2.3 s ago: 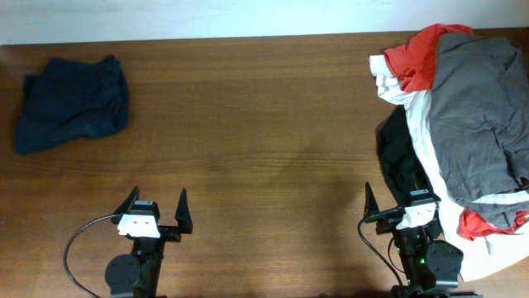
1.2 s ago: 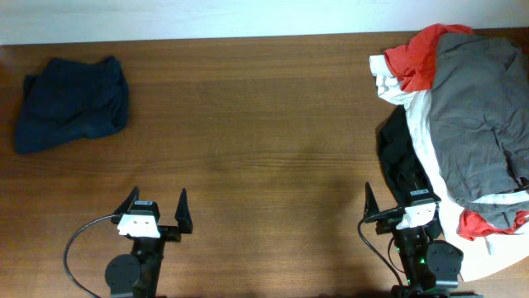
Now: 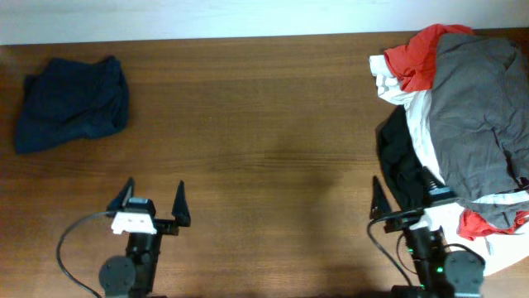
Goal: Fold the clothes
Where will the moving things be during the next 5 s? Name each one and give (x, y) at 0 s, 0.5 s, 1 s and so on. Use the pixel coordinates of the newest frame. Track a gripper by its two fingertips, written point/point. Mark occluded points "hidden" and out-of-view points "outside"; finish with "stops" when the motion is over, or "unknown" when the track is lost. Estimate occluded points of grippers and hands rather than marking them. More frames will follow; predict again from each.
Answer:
grey shorts: (481, 124) (481, 124) (481, 124) (481, 124) (481, 124) (482, 123) (484, 122) (463, 104) (442, 86) (349, 88) (262, 101)
robot's left gripper: (134, 178)/(180, 181) (134, 110)/(180, 115) (163, 100)/(198, 103) (170, 102)/(203, 105) (170, 102)/(203, 105) (170, 101)/(203, 104) (174, 99)/(203, 102) (175, 93)/(200, 96) (180, 83)/(200, 87) (133, 75)/(154, 77) (123, 81)/(143, 81)
robot's right gripper: (376, 176)/(422, 167) (398, 119)/(449, 116) (426, 80)/(469, 87) (468, 109)/(498, 132) (472, 116)/(503, 131) (480, 126)/(503, 137) (498, 136)/(498, 136) (521, 99)/(521, 99) (484, 12)/(485, 13) (339, 8)/(340, 7) (248, 47)/(248, 47)

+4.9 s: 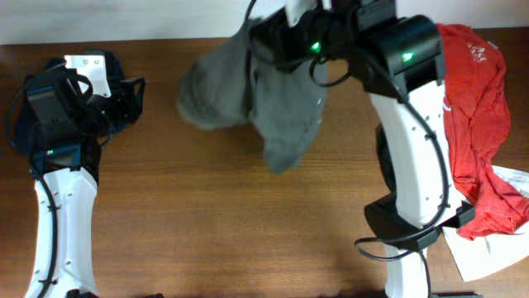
grey shorts: (260, 94) (269, 131) (274, 134) (279, 137) (283, 139) (280, 133) (252, 108) (244, 101) (243, 94) (250, 82) (267, 94)
robot's left gripper: (123, 81)/(143, 81) (123, 82)/(144, 82) (138, 93)/(156, 93) (197, 123)/(210, 125) (218, 125)/(230, 128) (224, 100)/(224, 100) (189, 18)/(189, 18) (180, 9)/(180, 9) outside (153, 9)/(153, 9) (105, 34)/(105, 34)
robot's right gripper: (255, 31)/(256, 30) (262, 52)/(267, 47) (319, 52)/(347, 45) (332, 77)/(361, 71) (333, 78)/(362, 70) (334, 78)/(361, 70) (332, 83)/(357, 77) (299, 109)/(317, 101) (287, 116)/(288, 116) (349, 66)/(350, 66) (391, 48)/(391, 48)

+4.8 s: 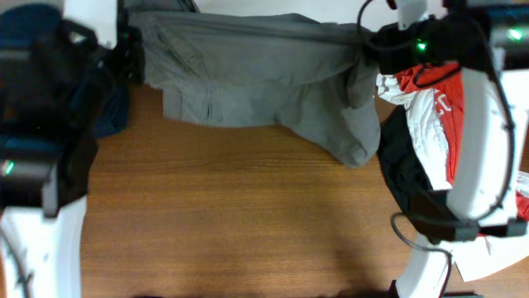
grey shorts: (260, 74) (277, 124) (260, 137) (256, 137) (256, 137) (256, 137) (256, 137) (256, 137) (256, 137) (255, 130) (260, 128)
robot's left gripper: (122, 16)/(122, 16) (96, 86)/(96, 86) (128, 87)/(128, 87) (140, 69)/(181, 72) (125, 86)/(174, 87) (124, 123)/(174, 118) (150, 172)/(192, 166) (162, 171)/(199, 167) (178, 177)/(195, 176) (179, 150)/(180, 150) (169, 130)/(170, 130)
robot's right gripper: (369, 48)/(369, 48) (423, 87)/(423, 87) (345, 97)/(345, 97) (307, 70)/(340, 60) (355, 79)/(395, 75) (366, 110)/(408, 108) (331, 174)/(365, 168) (326, 185)/(357, 180) (329, 194)/(351, 191) (345, 171)/(346, 171) (357, 164)/(364, 164)

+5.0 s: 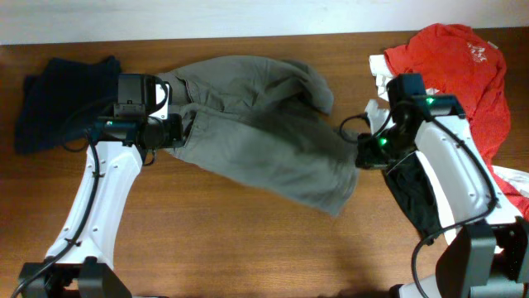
grey shorts: (260, 128) (263, 132) (263, 132) (263, 132) (256, 120) (255, 103) (260, 87) (269, 133) (265, 145) (250, 129) (248, 131)
robot's left gripper: (169, 130)/(170, 130) (168, 130)/(169, 130) (166, 127)/(167, 127) (166, 127)/(167, 127) (166, 127)/(167, 127) (134, 66)/(136, 66) (104, 57)/(105, 57) (124, 97)/(125, 97) (142, 94)/(143, 94) (172, 61)/(173, 61) (144, 39)/(186, 37)
robot's right gripper: (357, 164)/(364, 164) (338, 197)/(350, 197) (310, 211)/(328, 206) (311, 223)/(328, 217) (323, 217)/(324, 217) (396, 89)/(397, 89) (469, 73)/(470, 73) outside (445, 103)/(445, 103) (377, 67)/(377, 67) (346, 57)/(380, 56)

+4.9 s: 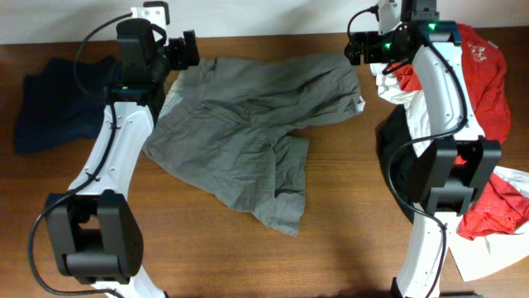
grey shorts: (248, 131) (248, 131) (248, 131) (248, 130) (245, 122) (245, 119) (245, 119) (245, 119) (247, 119) (254, 118) (261, 118)
robot's left gripper: (151, 35)/(192, 33) (155, 47)/(198, 55) (183, 73)/(214, 93) (191, 81)/(213, 97) (190, 30)/(199, 34) (166, 41)/(203, 50) (120, 51)/(172, 58) (124, 79)/(173, 84) (124, 78)/(173, 84) (131, 88)/(177, 93) (128, 89)/(174, 95)
robot's right gripper: (345, 52)/(379, 51) (342, 64)/(377, 63) (338, 67)/(373, 65) (338, 67)/(373, 65) (338, 67)/(373, 66) (339, 75)/(374, 74) (344, 100)/(380, 99) (300, 138)/(324, 131) (297, 142)/(300, 141) (348, 136)/(349, 136) (367, 121)/(393, 128)

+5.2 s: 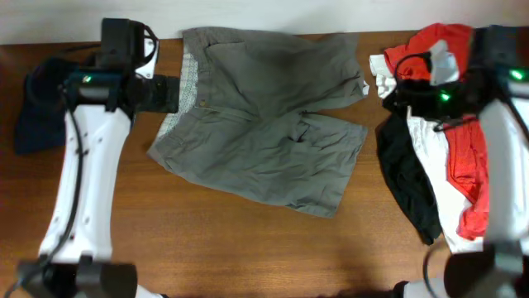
robot's left gripper: (123, 90)/(170, 94) (117, 120)/(165, 119) (130, 151)/(171, 147) (135, 156)/(173, 152) (157, 154)/(173, 151) (167, 143)/(167, 143) (168, 142)/(168, 142) (168, 142)/(168, 142) (168, 142)/(168, 142) (162, 145)/(168, 144) (155, 154)/(177, 153)
robot's right gripper: (384, 103)/(414, 108) (343, 157)/(377, 155) (314, 209)/(338, 215) (313, 209)/(330, 213) (318, 208)/(326, 210) (329, 202)/(329, 202) (346, 176)/(356, 179) (336, 197)/(363, 204) (325, 204)/(348, 207) (325, 207)/(327, 207) (351, 200)/(351, 200)

